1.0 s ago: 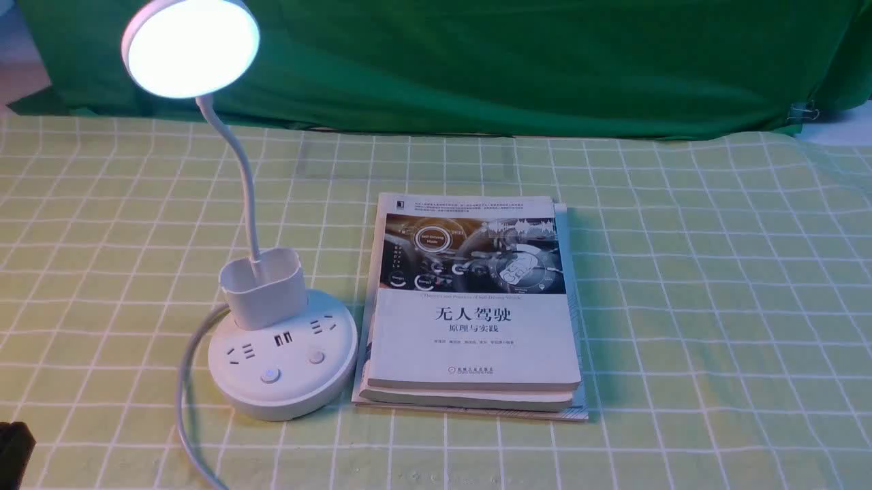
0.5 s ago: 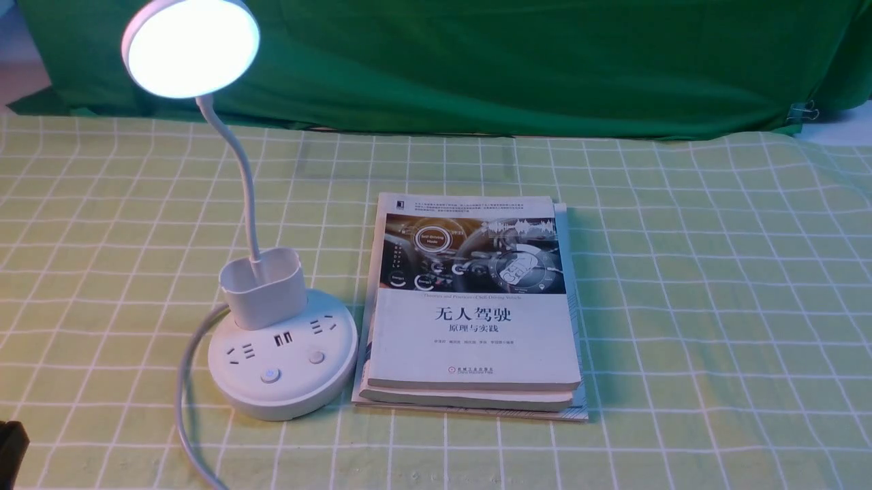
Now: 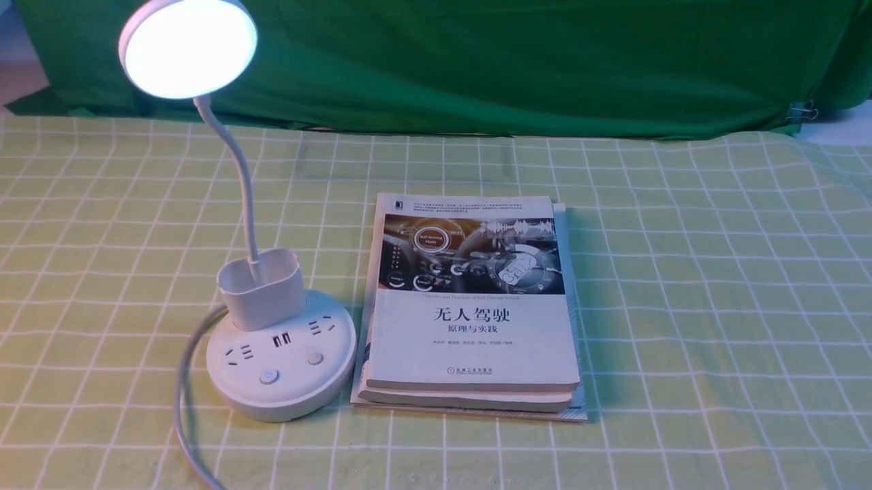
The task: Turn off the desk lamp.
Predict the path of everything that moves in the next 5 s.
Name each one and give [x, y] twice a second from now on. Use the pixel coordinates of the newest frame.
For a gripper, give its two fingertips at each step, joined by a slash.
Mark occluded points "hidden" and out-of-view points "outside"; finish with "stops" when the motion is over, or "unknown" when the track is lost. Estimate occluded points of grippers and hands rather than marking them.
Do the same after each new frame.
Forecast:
robot's left gripper: outside [85, 401]/[85, 401] [277, 400]/[277, 400] [303, 361]/[303, 361] [323, 348]/[323, 348] [327, 357]/[327, 358] [322, 341]/[323, 341] [325, 370]/[325, 370] [293, 326]/[293, 326] [188, 353]/[188, 353] [174, 418]/[174, 418]

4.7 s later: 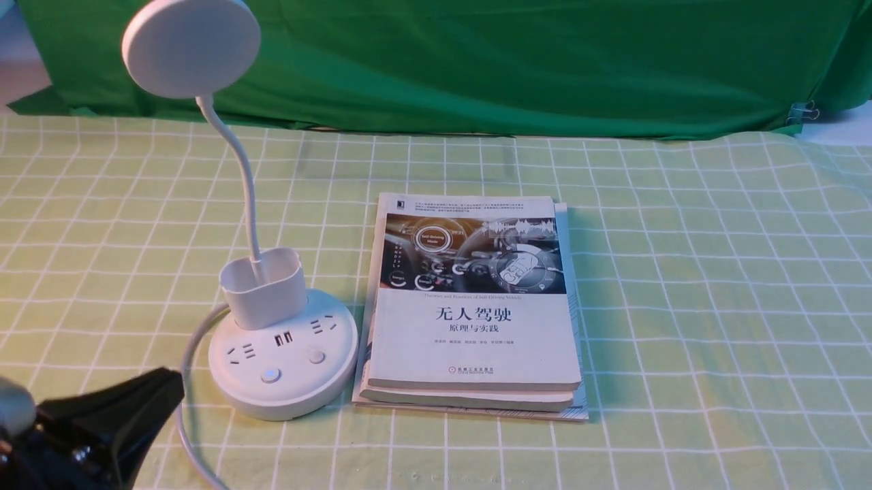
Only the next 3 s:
robot's left gripper: [174, 398]/[174, 398] [172, 414]/[173, 414] [12, 405]/[13, 406] [20, 446]/[20, 446] [12, 446]/[12, 446] stops

